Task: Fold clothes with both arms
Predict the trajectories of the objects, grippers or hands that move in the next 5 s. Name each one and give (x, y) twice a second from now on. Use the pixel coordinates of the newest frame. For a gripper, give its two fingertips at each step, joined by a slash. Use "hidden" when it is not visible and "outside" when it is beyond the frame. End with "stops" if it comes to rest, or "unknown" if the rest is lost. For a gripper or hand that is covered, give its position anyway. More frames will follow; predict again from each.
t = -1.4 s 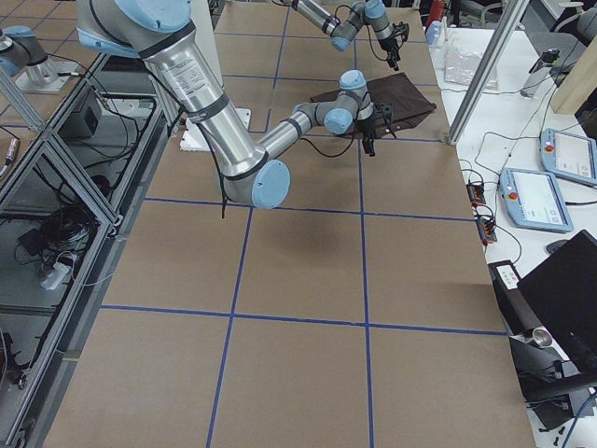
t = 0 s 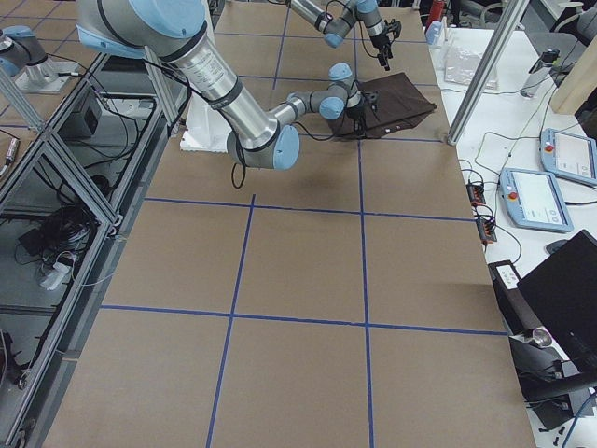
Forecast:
dark brown shirt: (378, 105) (378, 105) (378, 105) (378, 105) (378, 105) (378, 105) (378, 105) (378, 105) (375, 107) (366, 111) (355, 118)
robot's right gripper: (365, 131)/(364, 138) (365, 133)/(364, 140) (365, 134)/(364, 139) (365, 137)/(365, 137) (365, 136)/(365, 136) (365, 133)/(365, 141) (365, 133)/(364, 141) (365, 135)/(364, 140) (365, 136)/(365, 136) (355, 134)/(354, 134) (325, 142)/(325, 142)

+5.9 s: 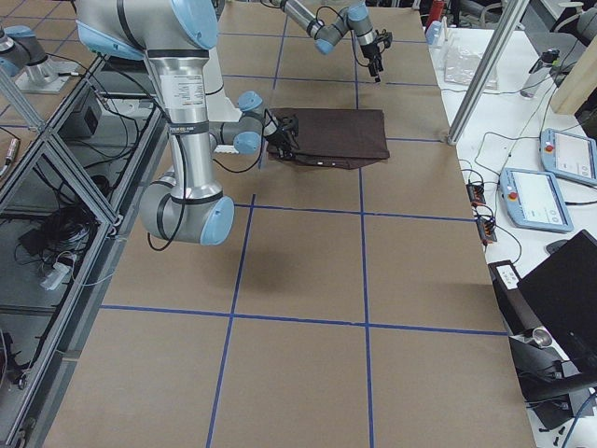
robot's right gripper: (294, 158)/(294, 158) (289, 151)/(289, 159) (280, 139)/(285, 154) (269, 138)/(276, 150) (270, 144)/(274, 150) (268, 144)/(272, 150) (271, 146)/(272, 146) (272, 149)/(273, 149) (270, 156)/(270, 156) (267, 155)/(267, 156) (268, 145)/(269, 159)

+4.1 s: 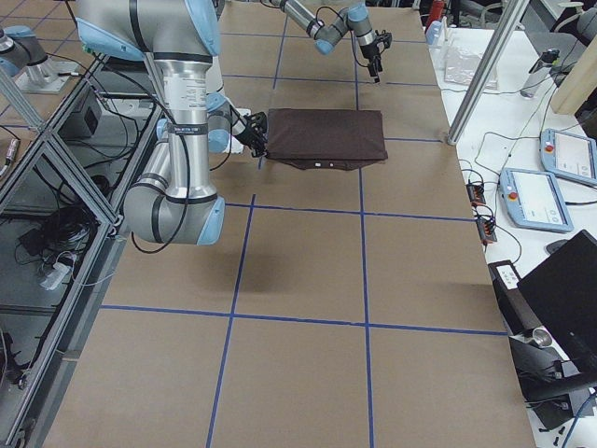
robot's left gripper: (380, 74)/(377, 84) (380, 74)/(377, 84) (379, 74)/(376, 84) (378, 76)/(375, 86) (378, 76)/(375, 86) (378, 76)/(375, 86) (377, 77)/(375, 86) (377, 77)/(374, 87) (377, 77)/(374, 86) (360, 85)/(359, 92) (314, 92)/(314, 95)
robot's right gripper: (269, 156)/(269, 157) (267, 152)/(267, 158) (270, 145)/(272, 160) (279, 143)/(283, 155) (278, 147)/(281, 158) (278, 150)/(282, 161) (281, 157)/(286, 167) (287, 167)/(292, 175) (299, 161)/(303, 171) (306, 137)/(307, 153) (305, 127)/(302, 147)

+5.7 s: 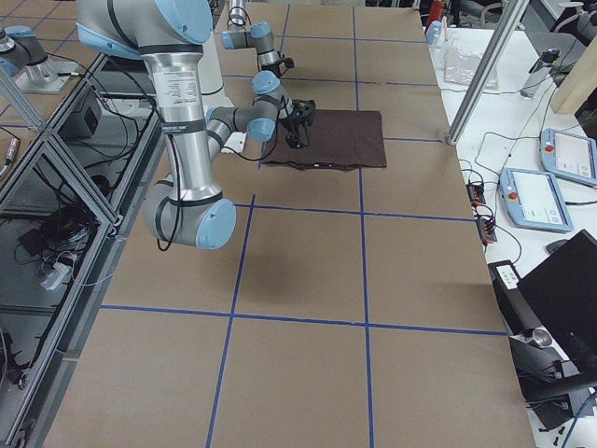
robot's left gripper: (280, 108)/(282, 109) (274, 110)/(277, 112) (272, 111)/(275, 112) (272, 111)/(274, 113) (270, 113)/(272, 114) stops
robot's right gripper: (306, 127)/(301, 148) (306, 128)/(301, 148) (306, 128)/(302, 148) (306, 128)/(302, 148) (306, 128)/(302, 148) (306, 129)/(301, 149) (300, 128)/(291, 146) (285, 137)/(275, 152) (279, 144)/(269, 158) (277, 149)/(267, 163) (277, 151)/(266, 164)

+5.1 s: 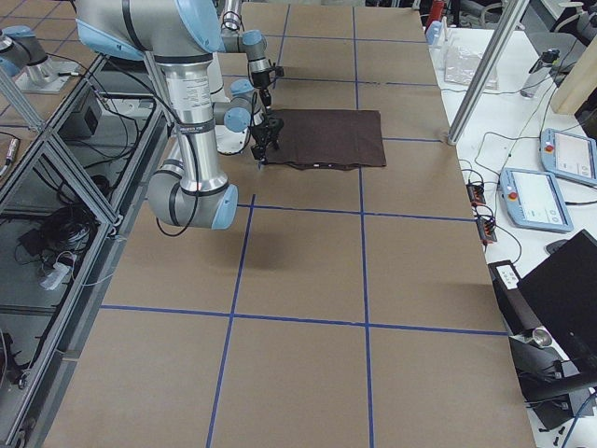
dark brown shirt: (324, 139) (324, 139) (324, 139) (324, 138) (323, 138) (320, 135) (317, 132) (312, 130) (306, 130) stops
robot's left gripper: (269, 116)/(269, 116) (269, 116)/(269, 116) (269, 116)/(269, 116) (269, 116)/(269, 116) (268, 116)/(269, 116) (268, 116)/(268, 116) (266, 109)/(266, 109) (254, 73)/(254, 73) (263, 71)/(263, 71) (299, 80)/(299, 81) (326, 95)/(326, 95)
robot's right gripper: (277, 151)/(267, 165) (277, 152)/(267, 165) (278, 150)/(267, 163) (278, 150)/(268, 161) (277, 153)/(272, 159) (276, 155)/(275, 156) (277, 143)/(276, 144) (261, 118)/(260, 118) (270, 121)/(269, 122) (301, 125)/(300, 126) (321, 137)/(320, 138)

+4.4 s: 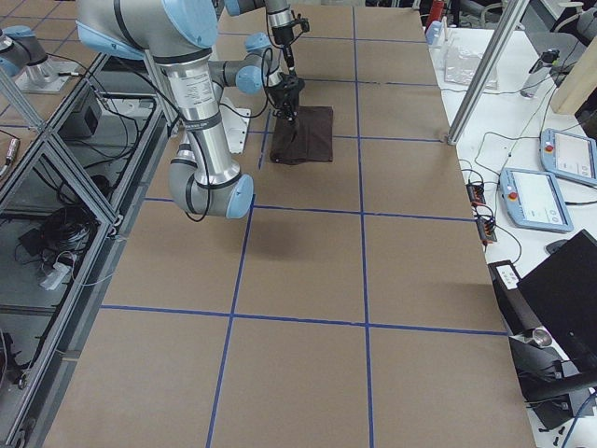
dark brown shirt: (300, 130) (303, 131) (305, 133) (307, 134) (310, 134) (313, 134) (316, 135) (318, 138) stops
robot's left gripper: (291, 78)/(291, 78) (321, 92)/(321, 92) (332, 103)/(332, 103) (333, 105)/(333, 105) (332, 103)/(333, 106) (333, 95)/(334, 105) (333, 95)/(333, 105) (333, 95)/(333, 105) (332, 97)/(333, 107) (333, 104)/(334, 115) (340, 102)/(342, 113)
robot's right gripper: (293, 123)/(293, 124) (317, 134)/(317, 135) (325, 145)/(325, 145) (327, 146)/(327, 147) (333, 142)/(328, 150) (331, 131)/(324, 146) (328, 139)/(324, 153) (340, 155)/(339, 167) (356, 161)/(356, 174) (360, 151)/(361, 166) (359, 153)/(360, 167)

